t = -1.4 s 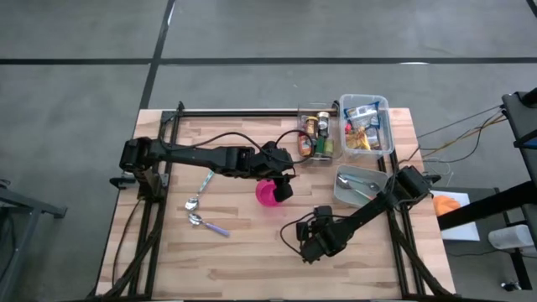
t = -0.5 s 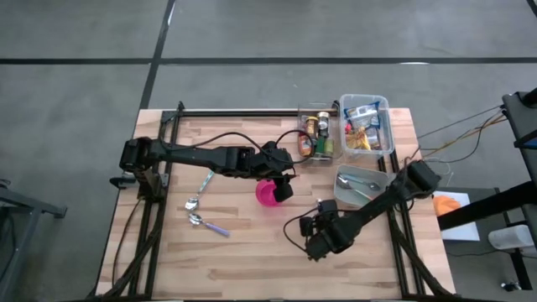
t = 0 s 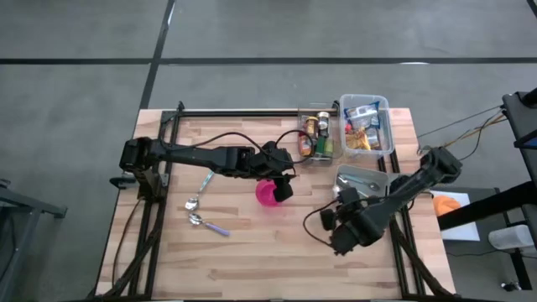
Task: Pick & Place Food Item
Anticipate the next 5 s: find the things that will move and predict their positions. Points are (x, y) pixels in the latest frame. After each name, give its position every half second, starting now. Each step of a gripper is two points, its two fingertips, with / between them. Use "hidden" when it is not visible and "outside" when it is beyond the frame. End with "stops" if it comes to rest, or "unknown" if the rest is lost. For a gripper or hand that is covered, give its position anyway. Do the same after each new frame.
orange-handled utensil: (352, 203) (356, 200) (361, 197) (364, 194) stops
robot's right gripper: (341, 206)/(341, 206) (358, 197)/(358, 197) (361, 190)/(361, 190) (359, 191)/(359, 190) (360, 187)/(360, 186) (360, 183)/(360, 182) (357, 186)/(358, 185) (354, 189)/(358, 184) (349, 188)/(354, 183) (326, 194)/(331, 189) (308, 202)/(311, 196)

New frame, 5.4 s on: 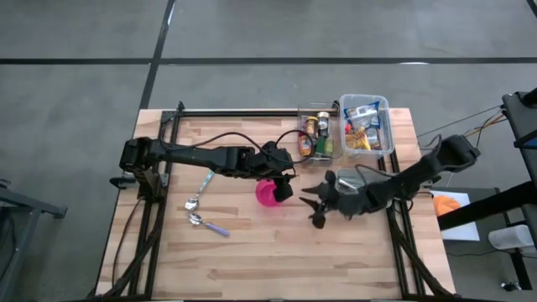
robot's left gripper: (292, 167)/(295, 175) (292, 167)/(295, 175) (292, 167)/(295, 175) (292, 167)/(295, 175) (290, 169)/(293, 176) (242, 176)/(248, 182) (211, 187)/(218, 193) (196, 192)/(203, 196) (194, 193)/(200, 196) (197, 193)/(203, 196) (202, 195)/(202, 195)

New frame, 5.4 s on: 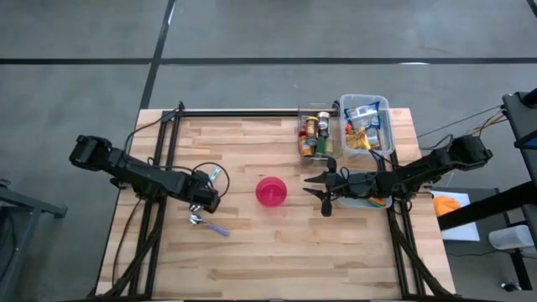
teal-handled spoon: (205, 190) (217, 186) (232, 180) (257, 176) (265, 178) stops
robot's left gripper: (202, 195)/(204, 195) (209, 193)/(210, 194) (227, 187)/(228, 187) (253, 183)/(254, 184) (262, 180)/(262, 182) stops

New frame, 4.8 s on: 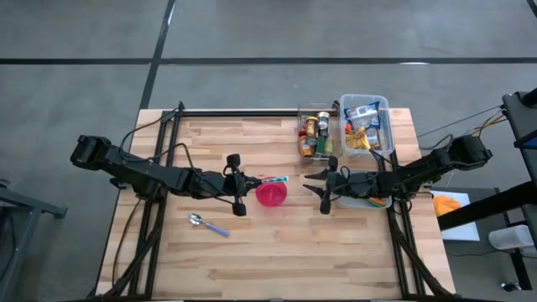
teal-handled spoon: (265, 180) (265, 180) (265, 180) (265, 180) (265, 180) (265, 180) (262, 168) stops
robot's left gripper: (262, 180)/(262, 182) (262, 180)/(262, 182) (262, 180)/(262, 182) (262, 180)/(262, 182) (262, 180)/(262, 182) (262, 180)/(262, 182) (258, 169)/(259, 171) (255, 166)/(255, 168) stops
robot's right gripper: (303, 184)/(304, 177) (303, 184)/(304, 178) (302, 189)/(305, 173) (301, 191)/(306, 171) (300, 185)/(305, 167) (299, 185)/(303, 165) (266, 188)/(273, 167) (259, 179)/(270, 159) (259, 175)/(271, 155) (261, 168)/(269, 155) (264, 160)/(266, 156)

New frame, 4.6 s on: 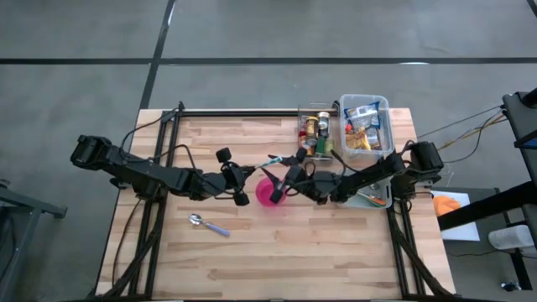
teal-handled spoon: (261, 166) (261, 166) (261, 165) (262, 165) (262, 164) (267, 163) (276, 163) (286, 162) (292, 162) stops
robot's left gripper: (255, 167)/(255, 168) (255, 166)/(255, 168) (255, 166)/(256, 167) (255, 166)/(256, 167) (256, 167)/(256, 168) (256, 166)/(258, 171) (255, 162)/(259, 174) (254, 161)/(259, 174) (243, 143)/(251, 154) (247, 128)/(254, 139) (247, 129)/(253, 140)
robot's right gripper: (262, 167)/(268, 156) (264, 160)/(266, 158) (264, 159)/(266, 156) (264, 159)/(267, 156) (264, 159)/(266, 156) (265, 159)/(267, 156) (265, 158)/(266, 157) (269, 168)/(270, 167) (297, 176)/(298, 175) (301, 178)/(302, 176) (301, 178)/(302, 177)

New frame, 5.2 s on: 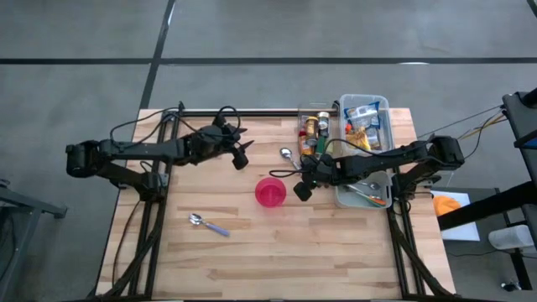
pink bowl: (271, 192) (271, 192) (271, 192) (271, 192) (271, 192) (271, 192) (271, 192) (272, 194) (275, 198) (278, 202) (282, 205)
robot's right gripper: (301, 178)/(302, 177) (301, 178)/(302, 177) (300, 183)/(301, 182) (304, 184)/(309, 180) (302, 182)/(310, 177) (297, 179)/(306, 173) (294, 179)/(303, 173) (289, 173)/(299, 169) (293, 176)/(303, 172) stops

